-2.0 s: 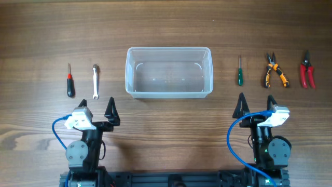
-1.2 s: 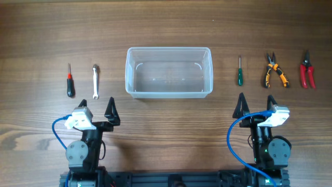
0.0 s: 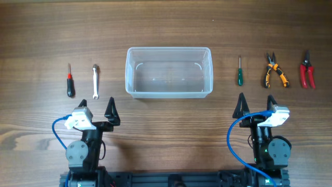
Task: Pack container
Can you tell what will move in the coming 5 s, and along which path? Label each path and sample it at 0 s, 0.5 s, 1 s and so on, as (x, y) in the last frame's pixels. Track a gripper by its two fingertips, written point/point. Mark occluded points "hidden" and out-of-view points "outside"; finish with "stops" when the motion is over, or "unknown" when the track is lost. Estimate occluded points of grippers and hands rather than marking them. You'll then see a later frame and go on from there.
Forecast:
robot's right gripper: (242, 94)/(268, 96) (242, 94)/(268, 96) (242, 94)/(268, 96) (242, 94)/(268, 96) (239, 94)/(264, 96) (247, 91)/(274, 92) (257, 76)/(291, 78) (245, 62)/(274, 61) (246, 61)/(274, 63) (308, 70)/outside (319, 56)/outside

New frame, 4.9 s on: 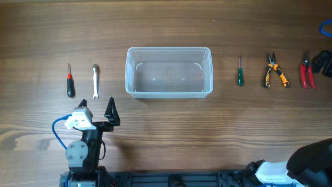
robot's right gripper: (316, 59)/outside (310, 58)/outside (301, 63)/(328, 67) (302, 63)/(328, 67) (312, 67)/outside (315, 73)/outside (309, 77)/outside (310, 76)/outside (306, 80)/(330, 80) (310, 80)/(325, 80) (311, 77)/(321, 77)

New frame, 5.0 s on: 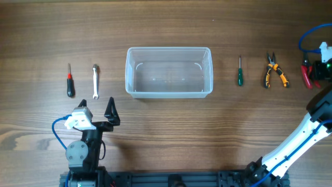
red-handled pruning snips: (310, 71) (307, 70) (307, 70) (306, 70) (306, 71) (305, 55) (245, 26) (183, 48) (167, 64) (167, 69) (167, 76)
robot's right gripper: (311, 77)/(321, 77) (307, 74)/(313, 73) (308, 74)/(311, 74) (308, 74)/(311, 74) (309, 75)/(310, 75) (307, 58)/(308, 58) (247, 16)/(249, 15) (180, 52)/(181, 51) (171, 64)/(172, 63) (171, 69)/(171, 68) (170, 75)/(170, 74)

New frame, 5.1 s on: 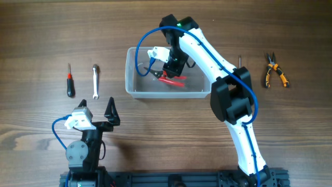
robot's right gripper: (170, 77)/(170, 75) (169, 81)/(170, 78) (167, 85)/(174, 70) (201, 38)/(224, 16) (267, 36)/(299, 33) (289, 54)/(317, 54) (279, 68)/(302, 62) (279, 74)/(300, 67) (278, 76)/(297, 69) (278, 76)/(298, 69) (274, 80)/(294, 73)

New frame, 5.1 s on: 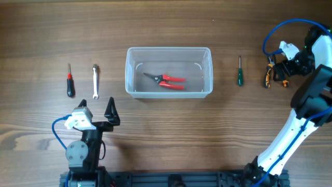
orange and black pliers: (275, 71) (275, 71) (275, 71) (275, 71) (276, 68) (270, 51) (226, 38) (188, 47) (167, 62) (165, 70) (163, 69)
robot's right gripper: (274, 80)/(294, 73) (275, 80)/(295, 74) (274, 79)/(294, 72) (273, 80)/(293, 73) (278, 76)/(285, 74) (274, 52)/(275, 52) (235, 17)/(236, 16) (182, 52)/(182, 50) (172, 60)/(173, 59) (170, 68)/(171, 66) (169, 67)/(169, 65)

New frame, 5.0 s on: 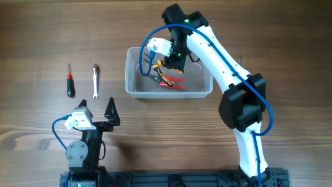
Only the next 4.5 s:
orange and black pliers: (163, 69) (164, 73) (168, 74) stops
robot's right gripper: (169, 67)/(169, 65) (169, 69)/(169, 68) (170, 73)/(172, 68) (168, 72)/(173, 61) (197, 42)/(220, 26) (249, 34)/(279, 33) (235, 65)/(260, 65) (230, 73)/(253, 75) (228, 78)/(250, 79) (230, 75)/(251, 77)

